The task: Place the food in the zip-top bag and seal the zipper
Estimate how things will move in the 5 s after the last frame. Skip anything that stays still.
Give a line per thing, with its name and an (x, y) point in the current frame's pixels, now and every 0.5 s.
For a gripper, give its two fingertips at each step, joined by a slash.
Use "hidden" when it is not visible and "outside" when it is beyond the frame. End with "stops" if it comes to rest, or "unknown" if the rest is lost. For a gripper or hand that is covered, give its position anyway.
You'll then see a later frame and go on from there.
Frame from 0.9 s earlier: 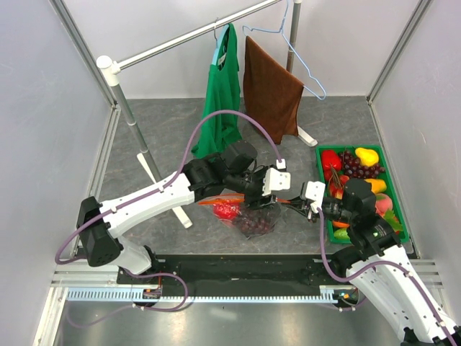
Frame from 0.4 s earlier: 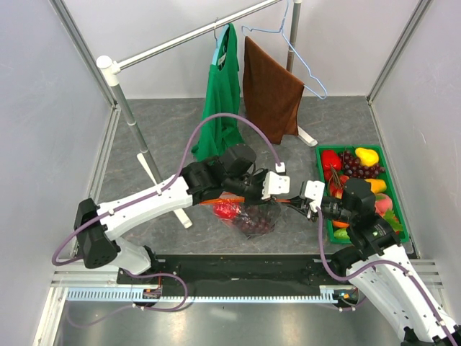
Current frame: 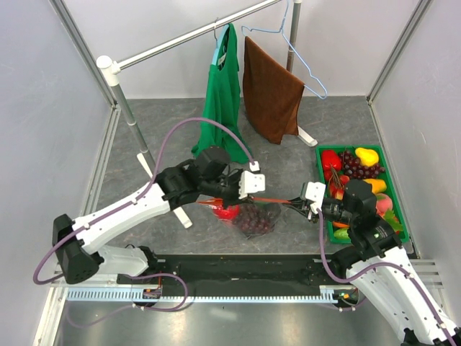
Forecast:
clear zip-top bag of food with orange zipper: (246, 215) (248, 215) (250, 215) (249, 215) (248, 215) (249, 215) (249, 215) (252, 181) (251, 197) (249, 214) (249, 214)
robot's left gripper: (253, 199)/(253, 200) (218, 199)/(218, 199) (201, 200)/(201, 202) (224, 183)/(224, 198) (250, 200)/(248, 212) (254, 191)/(254, 206) (254, 201)/(254, 201) (259, 162)/(259, 162) (256, 216)/(256, 216) (264, 201)/(266, 225) (235, 157)/(243, 183)
robot's right gripper: (283, 202)/(283, 202) (285, 203)/(285, 203) (285, 204)/(285, 204) (286, 203)/(286, 203) (286, 202)/(286, 202) (286, 204)/(286, 204) (287, 205)/(287, 205) (281, 190)/(297, 168) (290, 174)/(311, 158) (290, 175)/(311, 162) (288, 172)/(308, 159)

